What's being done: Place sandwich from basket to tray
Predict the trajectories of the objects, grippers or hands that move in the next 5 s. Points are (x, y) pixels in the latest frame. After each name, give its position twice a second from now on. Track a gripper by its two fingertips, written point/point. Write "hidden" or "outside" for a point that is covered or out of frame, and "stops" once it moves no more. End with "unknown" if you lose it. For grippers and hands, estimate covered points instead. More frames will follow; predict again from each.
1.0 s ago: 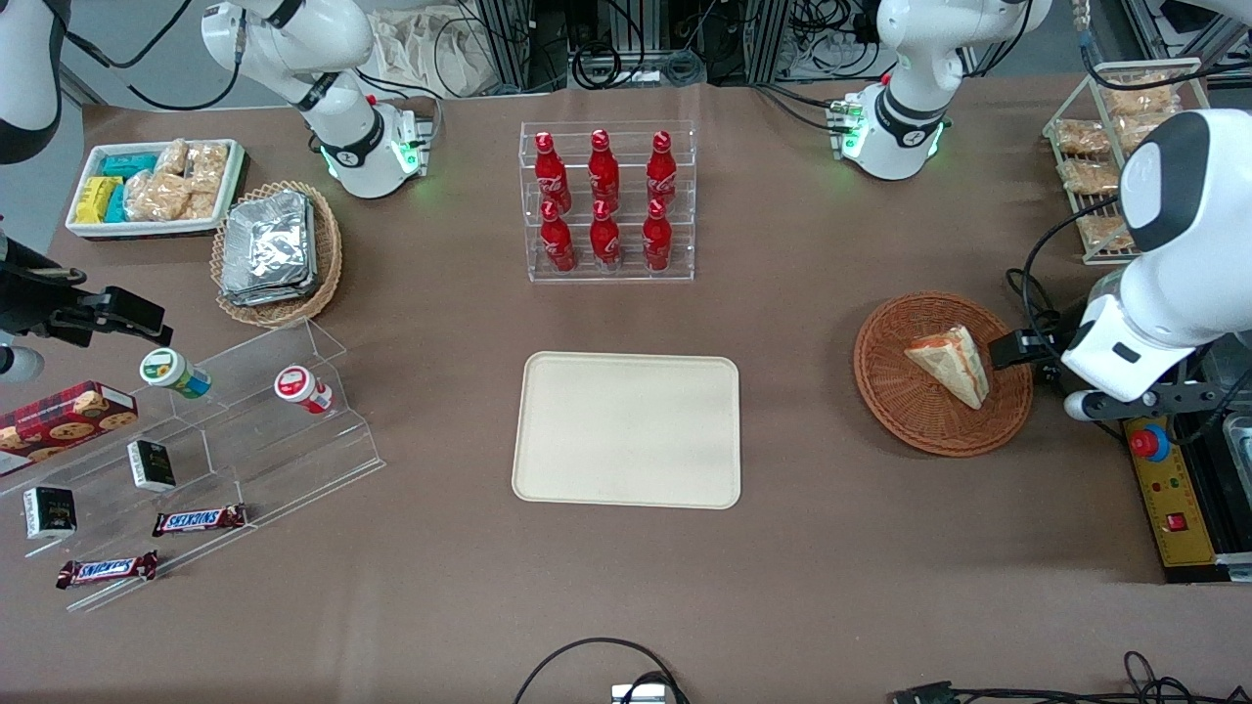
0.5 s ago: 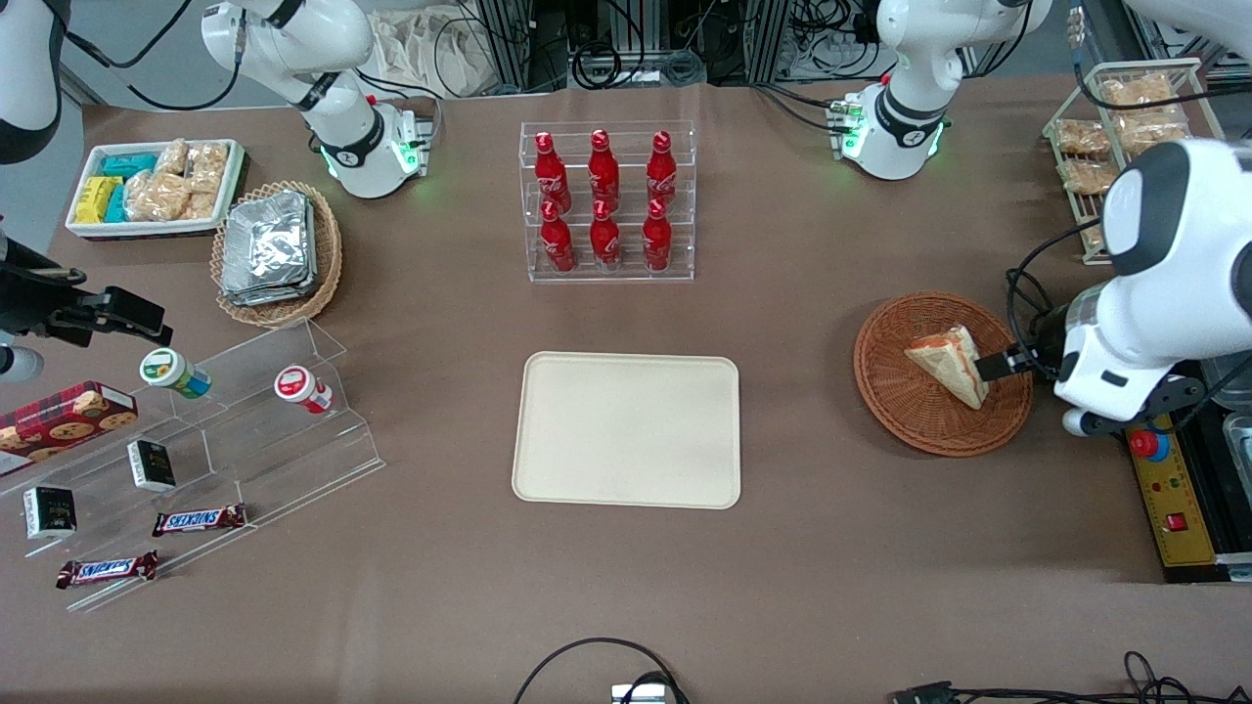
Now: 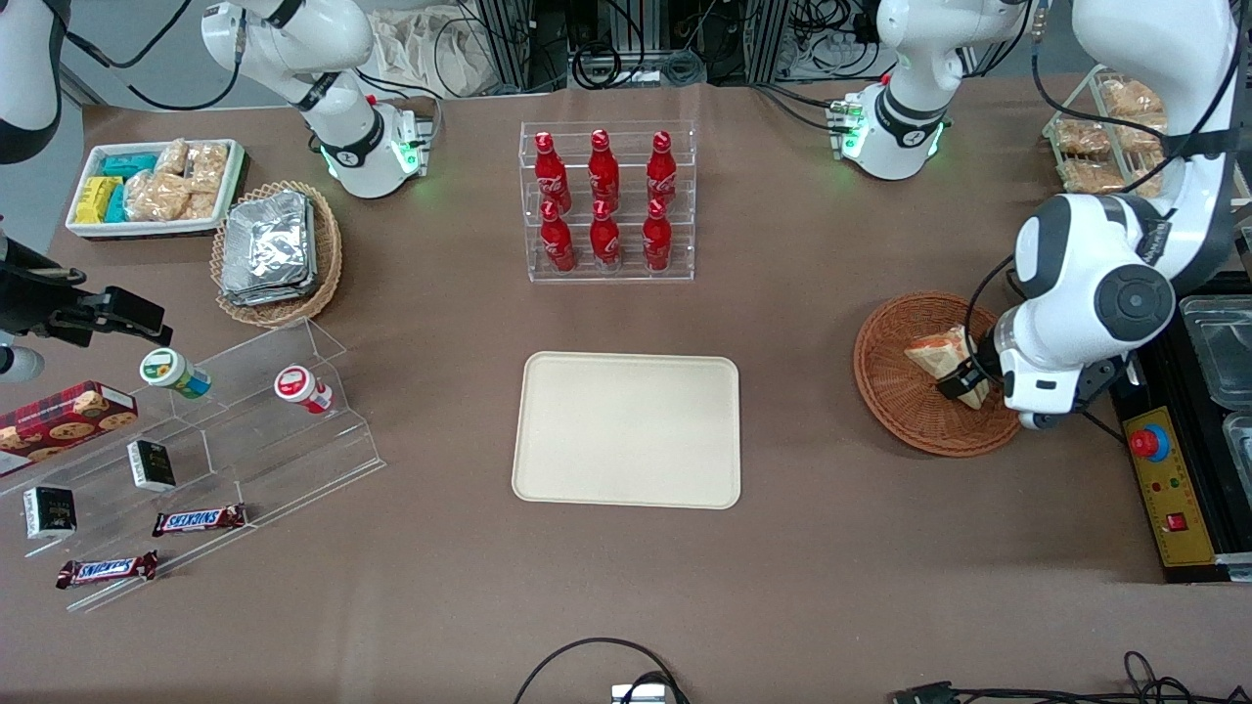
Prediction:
triangular sandwich: (951, 364) (951, 364) (951, 364) (951, 364) (921, 371) (843, 390) (765, 409) (692, 403) (690, 402) (705, 413) (708, 411)
gripper: (946, 383)/(989, 347) (968, 371)/(1002, 333) (959, 372)/(986, 329) (941, 364)/(965, 327) (943, 359)/(955, 344) (885, 340)/(897, 333) (754, 364)/(767, 362) (681, 357)/(693, 357) (695, 371)/(706, 370) (693, 381)/(717, 379) (703, 359)/(759, 353)

